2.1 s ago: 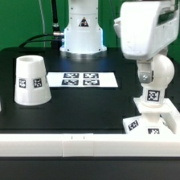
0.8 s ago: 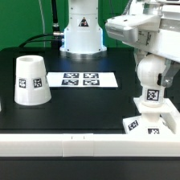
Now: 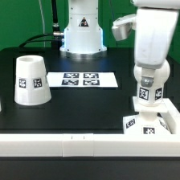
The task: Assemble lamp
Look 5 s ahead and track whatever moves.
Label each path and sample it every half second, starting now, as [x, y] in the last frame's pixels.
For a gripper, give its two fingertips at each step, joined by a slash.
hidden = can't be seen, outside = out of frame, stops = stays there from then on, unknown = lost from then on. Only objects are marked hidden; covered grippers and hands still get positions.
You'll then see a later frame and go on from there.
white lamp bulb: [151, 79] [151, 79] [152, 79] [150, 79] [148, 78] [146, 77] stops
white lamp base: [148, 123] [148, 123] [148, 123] [144, 123] [142, 122] [140, 122] stops
gripper: [147, 84]/[149, 74] [141, 83]/[155, 74] [136, 81]/[162, 76] [132, 79]/[165, 78] [131, 77]/[166, 78] [125, 72]/[164, 72] [114, 70]/[149, 70] [109, 69]/[144, 68] [61, 61]/[94, 58] [63, 61]/[96, 58] [38, 49]/[69, 46]

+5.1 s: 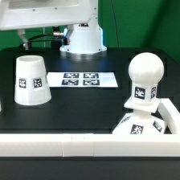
white lamp shade: [32, 81] [32, 81] [32, 81] [37, 79] [44, 77] [64, 65] [102, 40] [109, 33] [119, 23] [142, 29] [153, 57]
gripper: [31, 49]/[62, 45] [30, 59]/[60, 55] [33, 66]/[62, 62] [43, 65]/[52, 64] [46, 63]/[48, 63] [71, 57]/[73, 56] [115, 25]/[117, 25] [127, 13]/[129, 13] outside [168, 8]/[171, 7] [174, 36]/[176, 35]

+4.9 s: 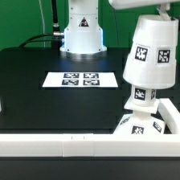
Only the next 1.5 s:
white lamp shade: [153, 53] [150, 69] [146, 84] [146, 84]
gripper: [174, 31]/[176, 31] [166, 47]/[169, 46] [159, 49]/[173, 47] [147, 42]/outside

